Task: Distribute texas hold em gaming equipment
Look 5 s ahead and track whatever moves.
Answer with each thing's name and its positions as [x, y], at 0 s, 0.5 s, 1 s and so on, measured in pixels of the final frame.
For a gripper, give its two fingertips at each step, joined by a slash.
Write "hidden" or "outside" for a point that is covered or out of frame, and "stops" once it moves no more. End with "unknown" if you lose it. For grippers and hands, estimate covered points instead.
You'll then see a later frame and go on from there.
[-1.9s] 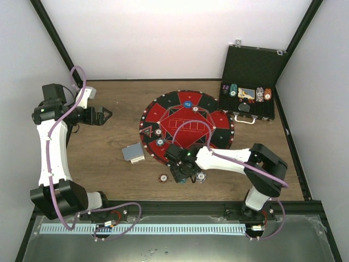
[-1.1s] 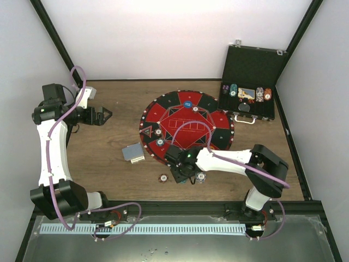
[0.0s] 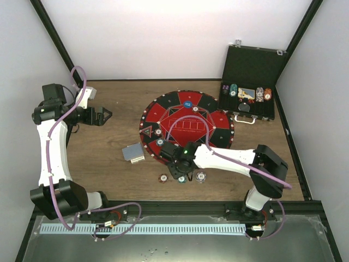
robot's right gripper: [175, 173]/[183, 169] [186, 117]/[194, 116] [198, 114]/[206, 113] [200, 110]/[207, 110] [200, 111]/[208, 111] [199, 105]/[209, 105] [165, 145]/[180, 139] [168, 175]/[183, 168] [173, 181]/[184, 176] stops

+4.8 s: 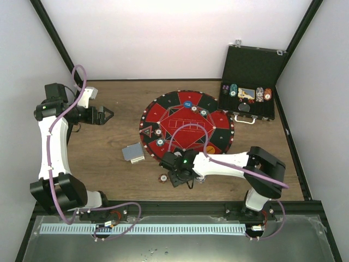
robot's right gripper: [174, 181]/[184, 176] [173, 179]/[186, 172] [175, 182]/[188, 176] [177, 180]/[185, 176] [176, 180]/[186, 175] [177, 180]/[185, 176] [177, 173]/[185, 169] [203, 144]/[212, 143] [208, 140]/[216, 140] [200, 138]/[208, 138] [199, 142]/[207, 141]

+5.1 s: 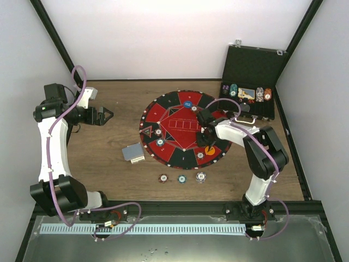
robot's right gripper: [199, 143]/[206, 142] [200, 145]/[207, 145] [192, 138]/[207, 136] [190, 171]/[207, 167] [193, 177]/[207, 174] [194, 177]/[205, 175] [195, 177]/[204, 175] [193, 170]/[202, 169] [174, 146]/[182, 144] [166, 134]/[173, 132] [165, 134]/[172, 132]

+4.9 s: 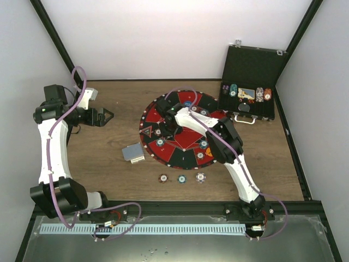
robot's right gripper: [165, 134]/[173, 133] [165, 133]/[176, 130] [181, 144]/[197, 141] [191, 170]/[208, 166] [192, 176]/[207, 172] [193, 178]/[207, 175] [194, 178]/[205, 176] [196, 178]/[204, 176] [192, 162]/[201, 160] [187, 116]/[196, 115] [181, 115]/[188, 114]

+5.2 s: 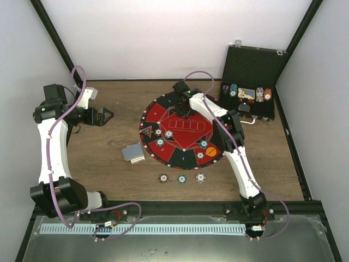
robot's left gripper: [97, 111]/[113, 115] [97, 111]/[113, 115] [97, 112]/[113, 115] [96, 113]/[113, 116] [97, 115]/[113, 118] [96, 115]/[113, 118] [96, 115]/[113, 118] [97, 115]/[113, 118] [97, 115]/[113, 118] [96, 115]/[113, 119] [97, 117]/[113, 123]
robot's right gripper: [181, 114]/[188, 113] [181, 109]/[188, 109] [179, 107]/[190, 106] [171, 122]/[186, 119] [187, 174]/[206, 170] [192, 179]/[208, 176] [194, 179]/[205, 177] [197, 179]/[205, 178] [193, 172]/[202, 171] [205, 139]/[213, 140] [211, 138]/[219, 139]

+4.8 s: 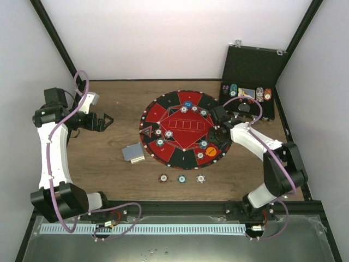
robot's left gripper: [96, 116]/[113, 120] [101, 127]/[115, 136] [107, 139]/[118, 151] [119, 142]/[126, 158] [121, 143]/[127, 161] [122, 145]/[128, 162] [123, 145]/[129, 162] [123, 144]/[129, 162] [125, 145]/[130, 161] [125, 146]/[129, 159] [126, 146]/[129, 158]
robot's right gripper: [211, 138]/[220, 139] [211, 140]/[219, 141] [207, 137]/[220, 139] [196, 125]/[215, 125] [188, 131]/[207, 132] [186, 132]/[205, 133] [185, 135]/[202, 135] [185, 137]/[200, 137] [185, 139]/[199, 139] [185, 141]/[198, 141] [183, 141]/[195, 142]

